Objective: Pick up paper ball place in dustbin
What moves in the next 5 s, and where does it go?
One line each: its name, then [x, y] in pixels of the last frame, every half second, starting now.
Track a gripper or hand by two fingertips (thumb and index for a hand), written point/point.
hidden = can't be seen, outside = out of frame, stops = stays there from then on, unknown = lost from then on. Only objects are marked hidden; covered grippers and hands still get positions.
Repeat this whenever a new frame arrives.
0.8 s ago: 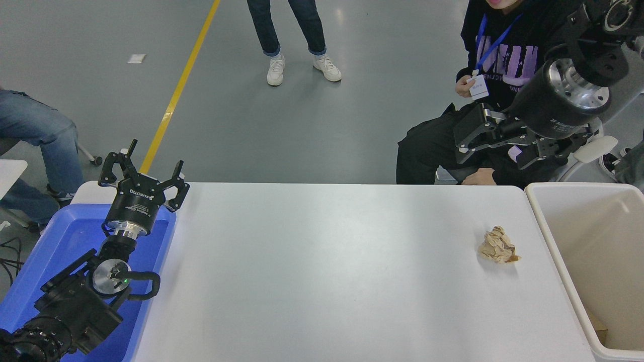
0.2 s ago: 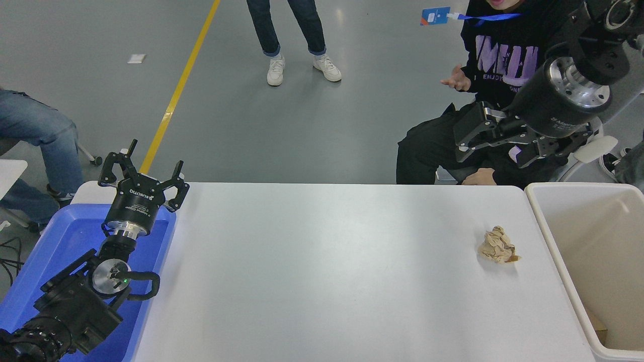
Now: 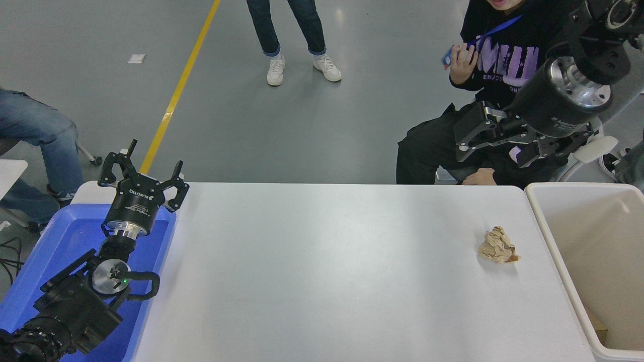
crumpled brown paper ball: [498, 246] [498, 246] [498, 246] [498, 246] [498, 246] [501, 247] [502, 248] [508, 251] [511, 259] [507, 232] [510, 144]
left hand of person in black hoodie: [465, 45]/[454, 47] [472, 79]/[469, 92] [481, 69]/[481, 83] [475, 65]/[468, 69] [467, 65]/[454, 64] [485, 72]/[485, 74] [492, 76]/[497, 79] [490, 79]/[495, 84] [476, 77]/[475, 84] [467, 65]/[454, 71] [488, 82]/[477, 94]
right hand of person in black hoodie: [473, 175]/[462, 184] [473, 175]/[462, 184] [473, 175]/[462, 184] [473, 174]/[462, 183] [473, 176]/[462, 185] [473, 175]/[462, 184] [473, 175]/[462, 184] [473, 175]/[462, 184] [473, 175]/[462, 184] [474, 176]/[463, 185] [481, 164]/[469, 175]
robot's right gripper: [463, 158]/[519, 164] [464, 158]/[520, 164] [467, 163]/[522, 171] [477, 190]/[527, 199] [483, 212]/[525, 221] [491, 235]/[532, 242] [490, 240]/[521, 248] [511, 255]/[511, 255] [512, 255]/[512, 255] [501, 233]/[501, 233] [502, 132]/[502, 132]

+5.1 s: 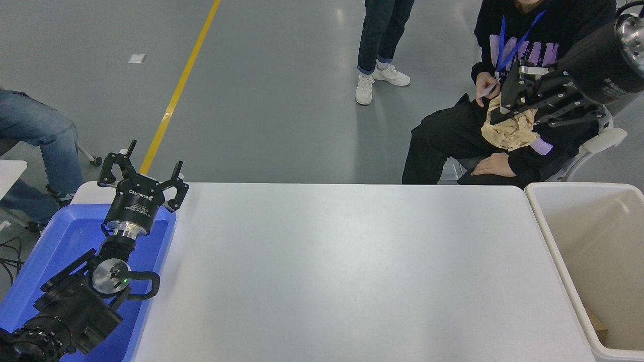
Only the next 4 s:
crumpled brown paper ball: [510, 123] [533, 122] [638, 190] hidden [643, 257] [642, 256] [623, 269] hidden hidden
left hand of person in black hoodie: [493, 86]/[483, 101] [500, 81]/[500, 93] [509, 74]/[508, 83] [517, 89]/[513, 97] [507, 107]/[497, 114] [493, 122]/[481, 131] [491, 129]/[479, 141] stops
right hand of person in black hoodie: [483, 161]/[471, 173] [490, 148]/[479, 159] [498, 137]/[486, 149] [498, 129]/[485, 142] [502, 125]/[487, 136] [499, 128]/[484, 140] [493, 130]/[480, 146] stops
robot's right gripper: [503, 124]/[503, 124] [531, 122]/[531, 122] outside outside outside [630, 243]/outside [640, 231]/outside [632, 218]/outside [582, 216]/[634, 238]

